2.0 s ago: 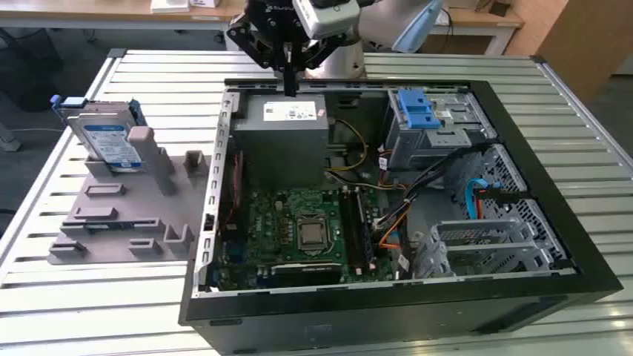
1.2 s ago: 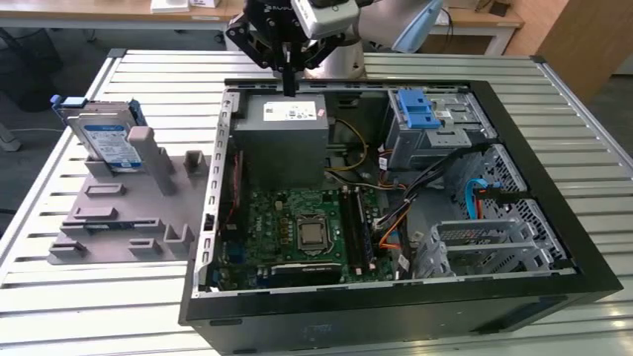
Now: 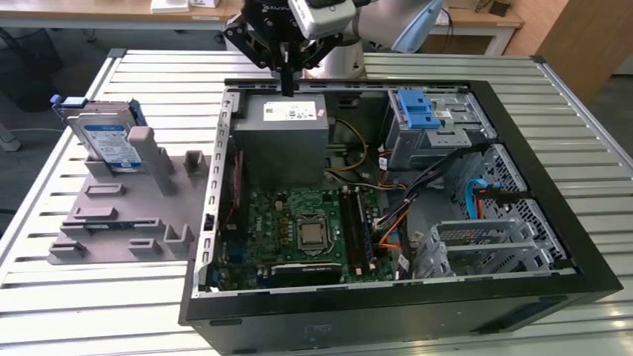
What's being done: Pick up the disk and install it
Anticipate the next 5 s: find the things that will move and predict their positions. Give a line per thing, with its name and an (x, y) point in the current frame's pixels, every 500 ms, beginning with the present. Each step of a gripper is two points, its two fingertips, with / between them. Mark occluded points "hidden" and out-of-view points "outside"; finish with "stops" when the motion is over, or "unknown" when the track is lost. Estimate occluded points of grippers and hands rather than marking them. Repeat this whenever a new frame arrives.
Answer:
gripper: (291, 94)/(290, 94) (288, 94)/(288, 94) (287, 94)/(286, 94) (285, 94)/(285, 94) (284, 94)/(284, 94) (283, 95)/(283, 95) (282, 95)/(282, 95) (281, 95)/(280, 95) stops

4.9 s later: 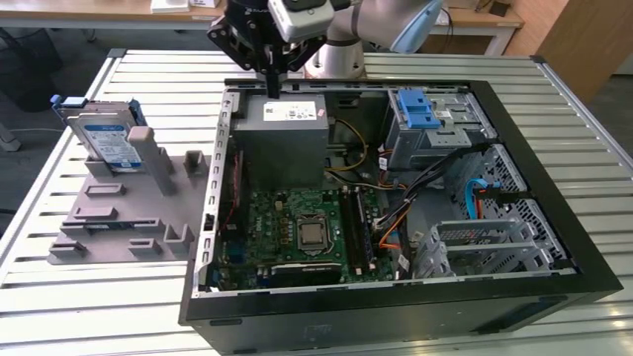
gripper: (277, 96)/(277, 96) (275, 96)/(275, 96) (274, 96)/(273, 96) (272, 97)/(272, 97) (271, 97)/(270, 97) (269, 97)/(269, 97) (268, 98)/(267, 98) (266, 98)/(265, 98) stops

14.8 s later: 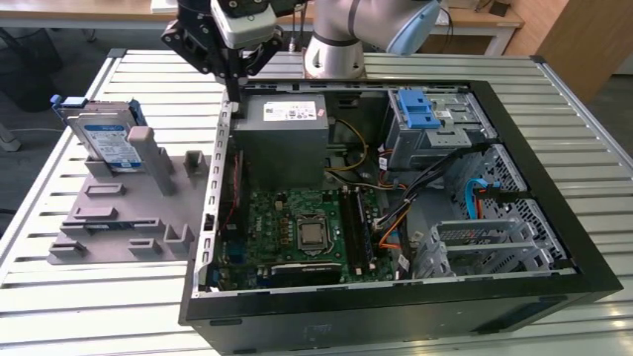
gripper: (240, 100)/(239, 100) (238, 100)/(238, 100) (237, 100)/(236, 100) (235, 100)/(235, 100) (234, 100)/(233, 100) (233, 100)/(232, 100) (231, 100)/(231, 100) (230, 100)/(230, 100) stops

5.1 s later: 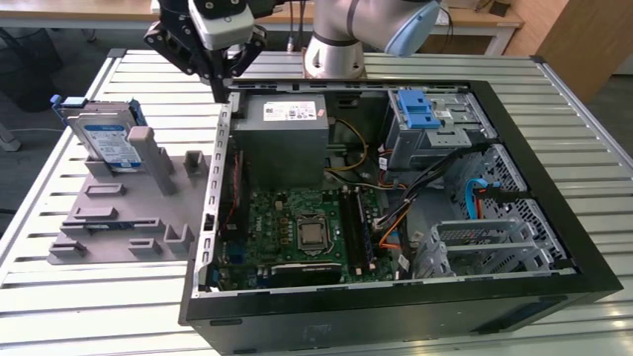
gripper: (226, 101)/(225, 101) (223, 101)/(223, 101) (221, 101)/(221, 101) (220, 101)/(219, 101) (218, 101)/(218, 101) (216, 101)/(216, 101) (215, 102)/(214, 102) (213, 102)/(212, 102) (211, 102)/(210, 102) stops

